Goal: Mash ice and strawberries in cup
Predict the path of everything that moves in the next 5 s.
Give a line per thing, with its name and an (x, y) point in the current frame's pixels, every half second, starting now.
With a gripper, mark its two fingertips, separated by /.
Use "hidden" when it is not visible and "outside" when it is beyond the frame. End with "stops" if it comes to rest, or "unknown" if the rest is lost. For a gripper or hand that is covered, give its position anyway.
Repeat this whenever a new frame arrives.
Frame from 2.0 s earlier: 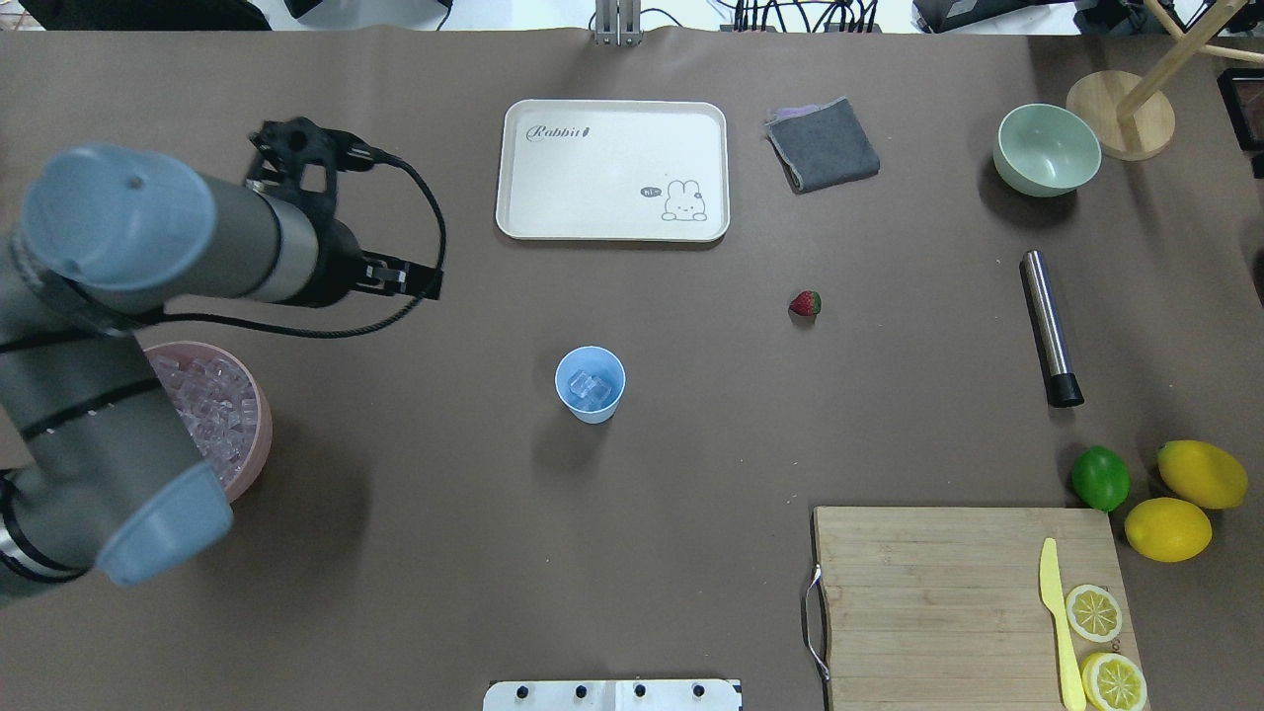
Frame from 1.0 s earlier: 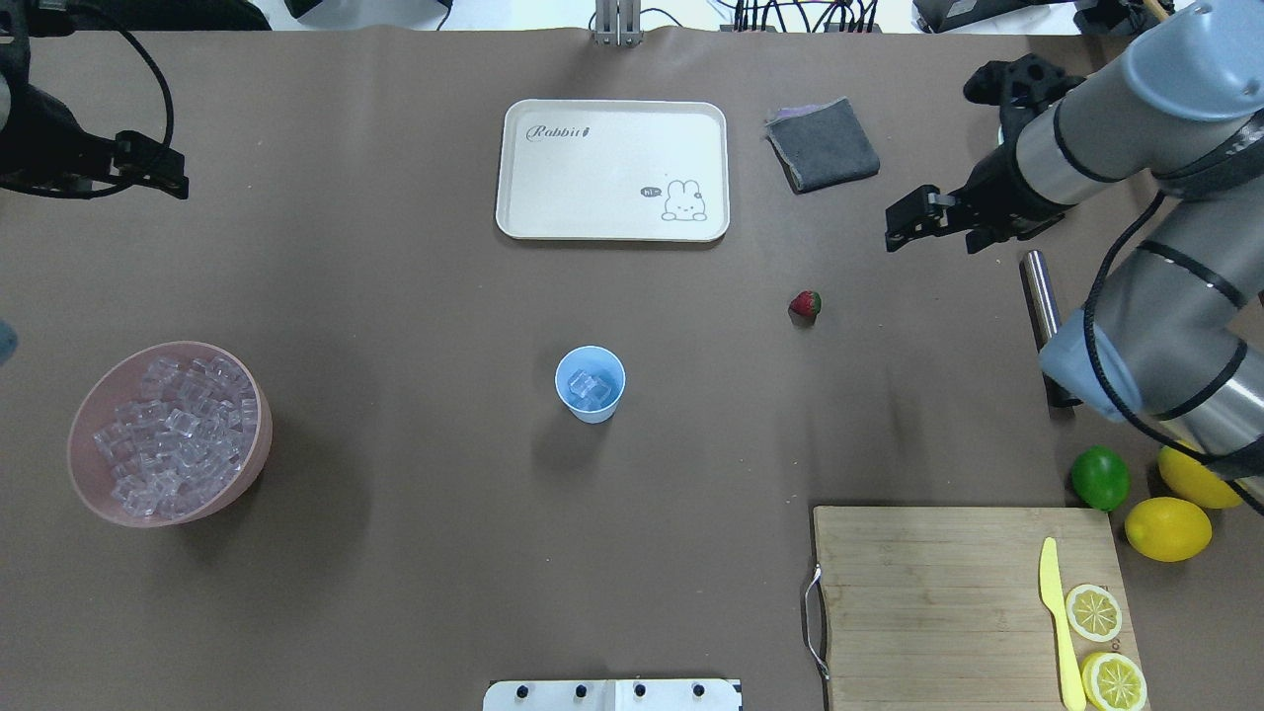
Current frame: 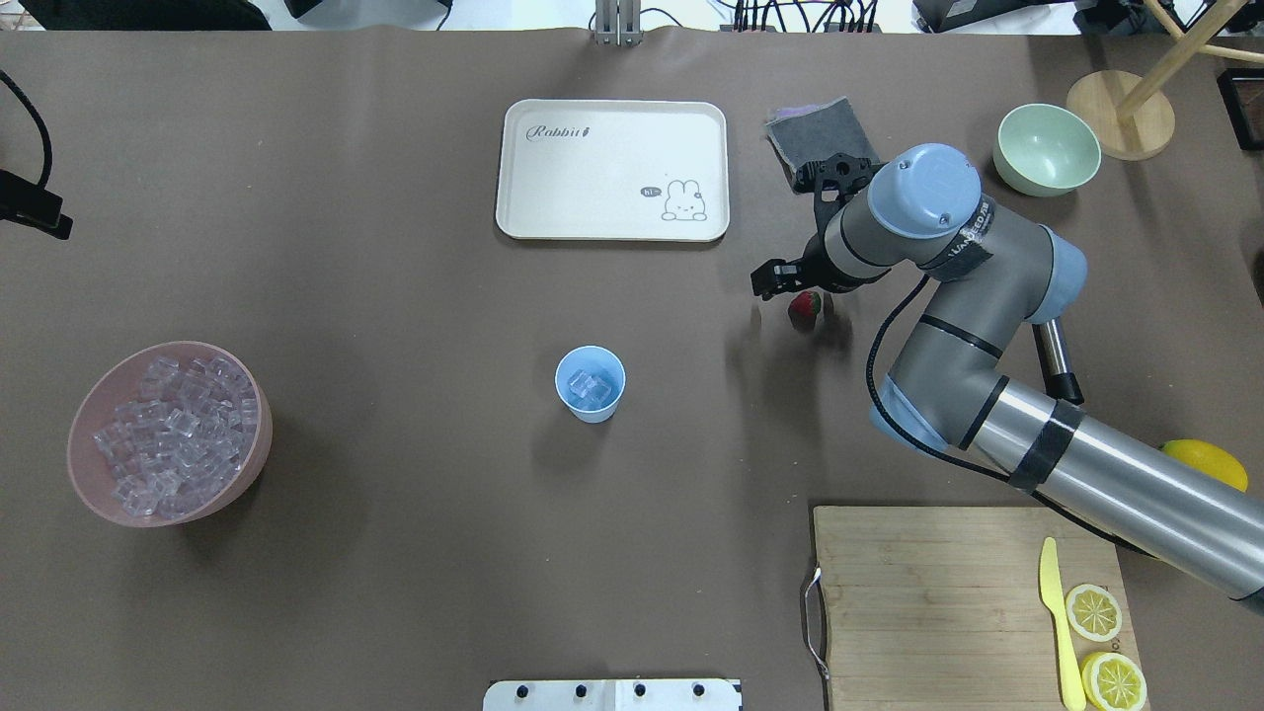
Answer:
robot's right gripper: (761, 296)/(825, 289) (760, 301)/(823, 294) (767, 305)/(831, 298) (771, 321)/(834, 313) (769, 321)/(832, 312) (772, 319)/(831, 311) (771, 320)/(827, 312) (779, 317)/(819, 311) (784, 312)/(811, 308) (758, 272)/(784, 269) (652, 283)/(681, 282)

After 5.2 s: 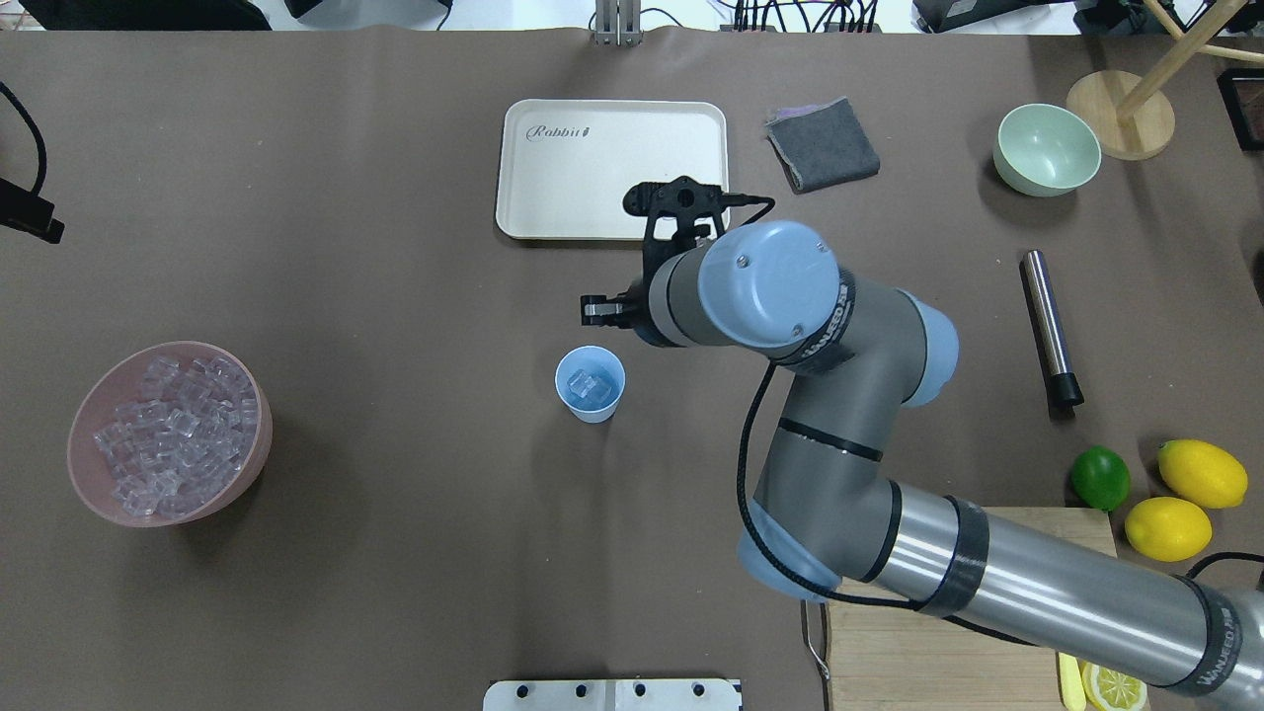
robot's left gripper: outside/(55, 233) outside/(53, 234) outside/(51, 234) outside outside outside outside outside outside outside outside
robot's right gripper: (603, 317)/(633, 316) (566, 363)/(596, 361) (566, 370)/(613, 365) (617, 326)/(701, 322) (842, 243)/(930, 233) (1000, 241)/(1081, 229) (997, 243)/(1067, 233) (1003, 254)/(1070, 245) (1006, 268)/(1071, 258) (998, 276)/(1059, 267) (1005, 283)/(1065, 276)

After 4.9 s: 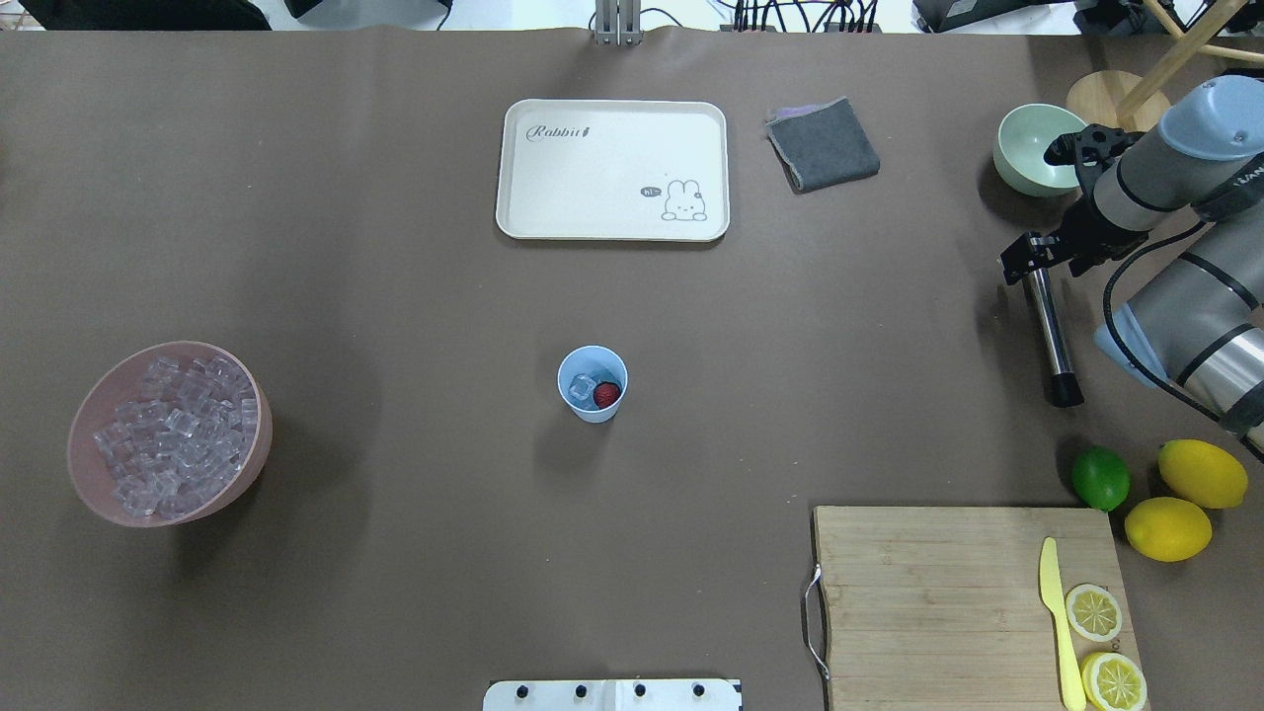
steel muddler with black tip: (1051, 328) (1051, 328) (1045, 323) (1041, 289) (985, 211) (876, 213) (753, 241) (650, 263) (616, 268) (592, 277) (583, 284)
robot's right gripper: (1004, 282)/(1064, 274) (1006, 290)/(1054, 286) (1007, 288)/(1026, 286) (1001, 250)/(1020, 249) (943, 156)/(963, 154) (883, 129)/(905, 125) (717, 147)/(739, 139) (607, 208)/(629, 195) (583, 215)/(602, 200) (549, 230)/(568, 214) (549, 241)/(567, 225)

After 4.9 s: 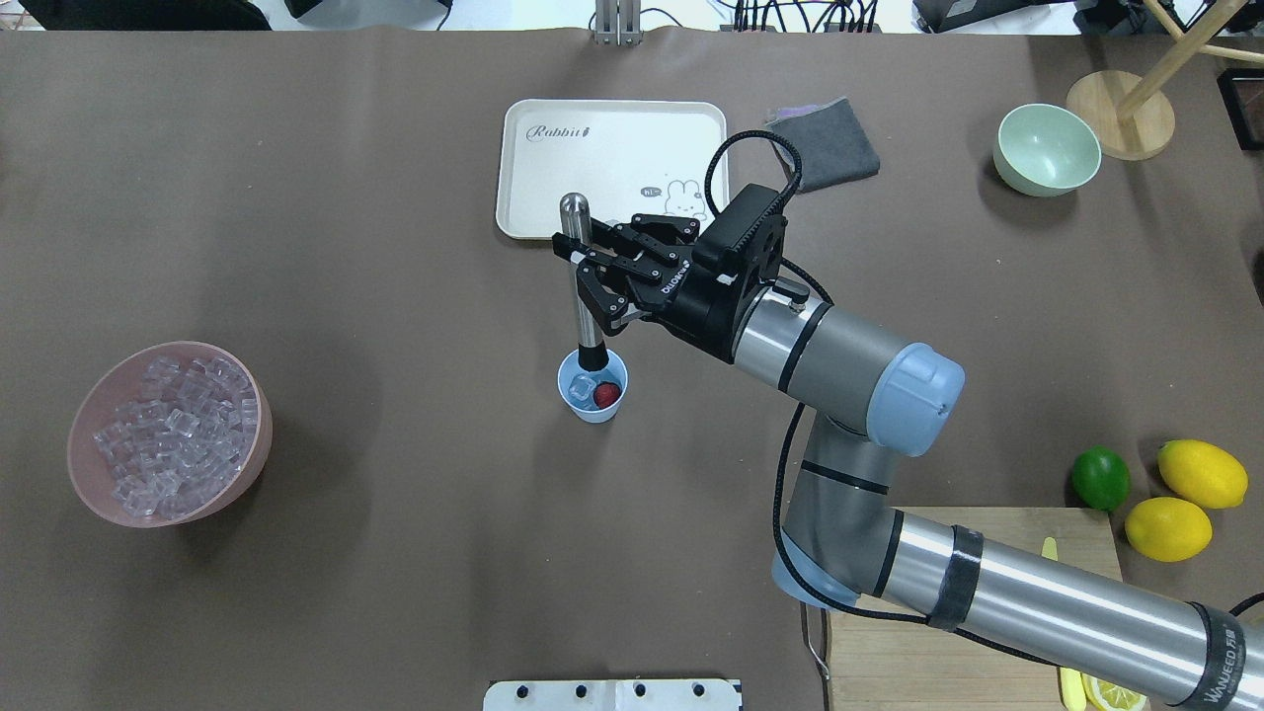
steel muddler with black tip: (583, 282) (587, 299) (589, 327) (580, 327) (545, 295) (540, 272) (552, 280) (563, 302) (573, 317) (567, 295) (576, 204)
robot's right gripper: (548, 239)/(567, 223) (550, 256)/(568, 240) (551, 286)/(568, 270) (546, 298)/(563, 282) (500, 245)/(520, 229) (494, 219)/(514, 203) (507, 231)/(526, 215) (519, 254)/(537, 240) (532, 275)/(550, 261) (524, 251)/(543, 237) (508, 139)/(531, 128)

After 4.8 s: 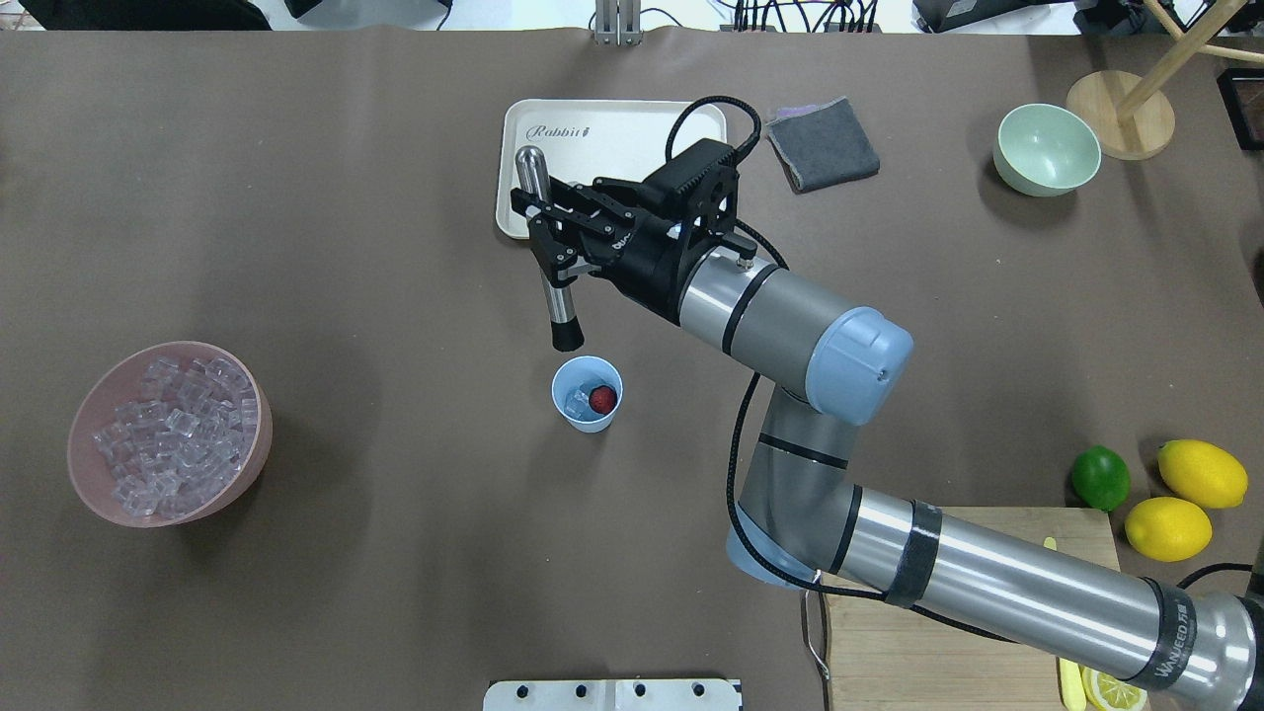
steel muddler with black tip: (549, 249) (617, 137) (841, 153) (1057, 196) (1121, 272) (1101, 298) (1072, 313) (1052, 320) stops
robot's right gripper: (507, 190)/(529, 177) (562, 70)/(586, 63) (835, 56)/(857, 52) (1025, 147)/(1048, 145) (1082, 235)/(1105, 232) (1066, 262)/(1088, 260) (1043, 276)/(1065, 274) (1026, 282)/(1048, 280) (1013, 273)/(1076, 269) (1123, 225)/(1207, 217) outside

